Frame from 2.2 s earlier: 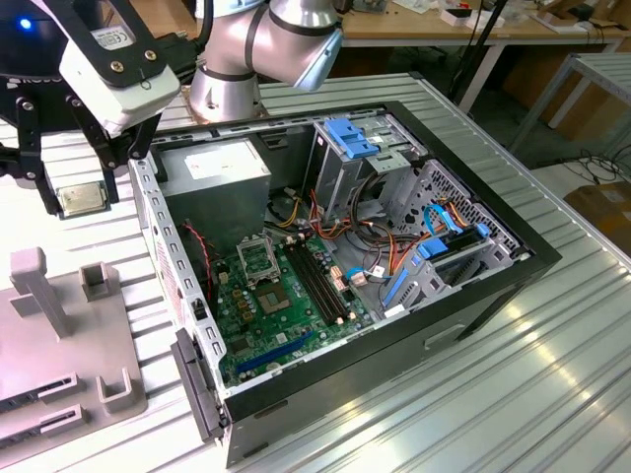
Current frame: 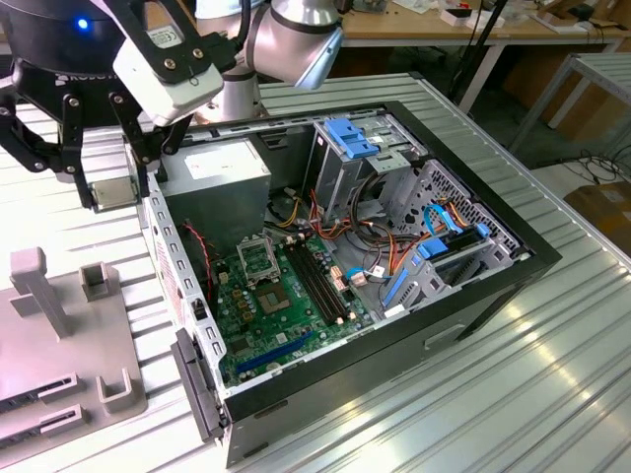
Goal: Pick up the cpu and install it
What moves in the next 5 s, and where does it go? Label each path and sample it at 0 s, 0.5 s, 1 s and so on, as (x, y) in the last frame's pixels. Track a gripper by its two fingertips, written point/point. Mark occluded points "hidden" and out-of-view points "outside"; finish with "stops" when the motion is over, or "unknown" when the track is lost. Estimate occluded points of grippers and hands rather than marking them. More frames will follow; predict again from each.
square silver CPU chip: (114, 193) (121, 192) (127, 191) (133, 190) (140, 189) (147, 188) (153, 186) (159, 185) (166, 183) (173, 182) (179, 181)
gripper: (138, 190)/(90, 198) (143, 189)/(96, 197) (149, 188)/(102, 196) (156, 187)/(110, 195) (161, 186)/(116, 194) (167, 185)/(122, 193) (173, 184)/(129, 191) (180, 183)/(136, 190) (186, 182)/(142, 189) (191, 181)/(148, 188) (197, 180)/(155, 187)

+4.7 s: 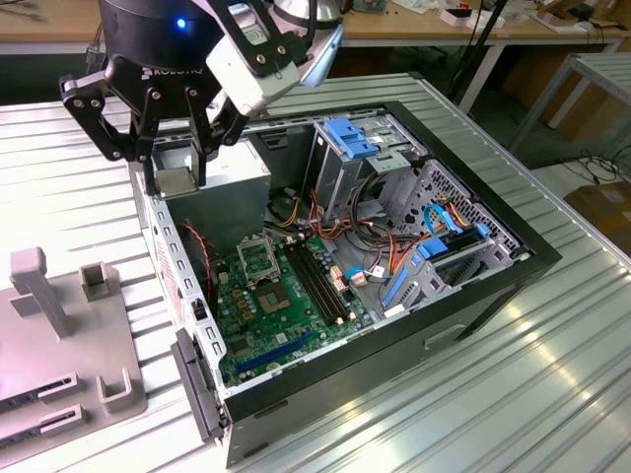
square silver CPU chip: (175, 181) (182, 180) (188, 179) (196, 178) (203, 177) (211, 176) (218, 175) stops
gripper: (193, 180)/(150, 188) (200, 179)/(158, 186) (207, 178)/(165, 185) (217, 176)/(177, 183) (223, 175)/(183, 182) (229, 175)/(190, 181) (236, 174)/(197, 180) stops

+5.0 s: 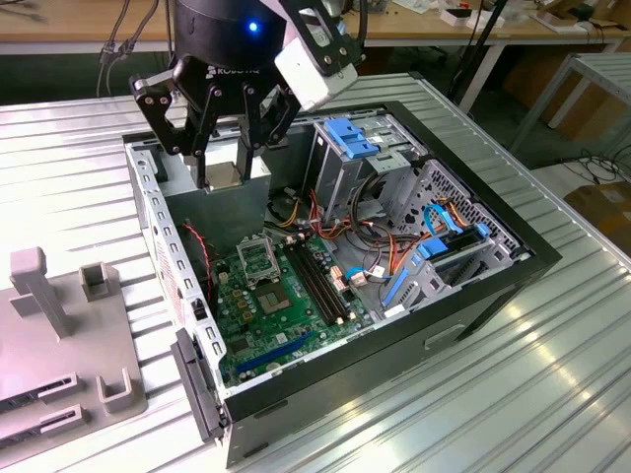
square silver CPU chip: (223, 175) (227, 179) (232, 181) (238, 180) (245, 180) (250, 181) (251, 181) stops
gripper: (239, 175)/(201, 181) (242, 179)/(204, 185) (249, 179)/(211, 186) (255, 179)/(218, 185) (262, 178)/(226, 185) (265, 178)/(229, 185) (266, 179)/(230, 186) stops

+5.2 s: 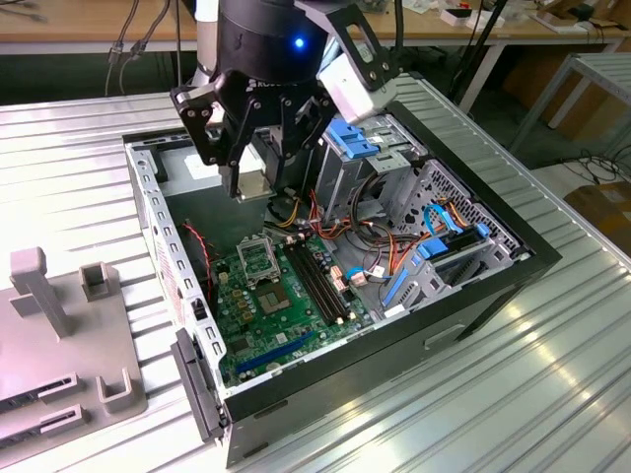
square silver CPU chip: (253, 185) (255, 188) (257, 192) (259, 196) (259, 199) (259, 201) (259, 201) (259, 202) stops
gripper: (269, 183)/(232, 190) (270, 186)/(234, 193) (273, 190)/(238, 197) (274, 193)/(239, 200) (274, 196)/(239, 203) (274, 197)/(239, 204) (274, 198)/(239, 205) (274, 198)/(239, 205) (274, 200)/(239, 207) stops

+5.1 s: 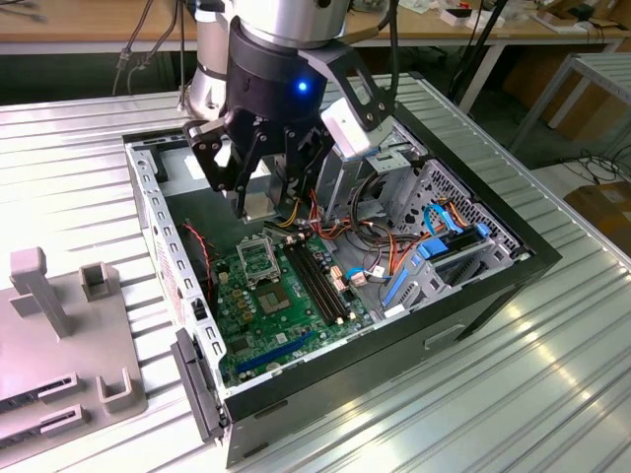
square silver CPU chip: (258, 207) (258, 208) (258, 210) (258, 212) (258, 214) (257, 216) (257, 219) (259, 221) stops
gripper: (273, 204)/(239, 211) (273, 205)/(238, 213) (272, 207)/(238, 214) (272, 209)/(238, 216) (272, 211)/(238, 218) (271, 213)/(238, 220) (272, 217)/(238, 224) (272, 220)/(239, 227) stops

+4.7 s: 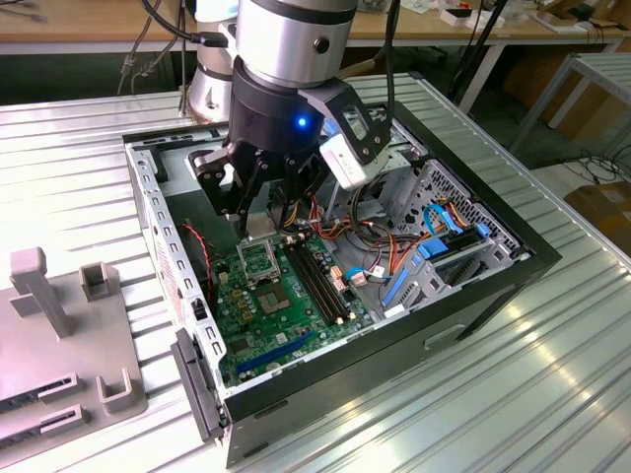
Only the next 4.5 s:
square silver CPU chip: (260, 226) (260, 226) (260, 227) (261, 229) (262, 237) (264, 244) (265, 248) stops
gripper: (274, 223)/(241, 231) (274, 224)/(241, 231) (274, 224)/(241, 232) (275, 228)/(242, 236) (277, 236)/(244, 244) (279, 245)/(247, 253) stops

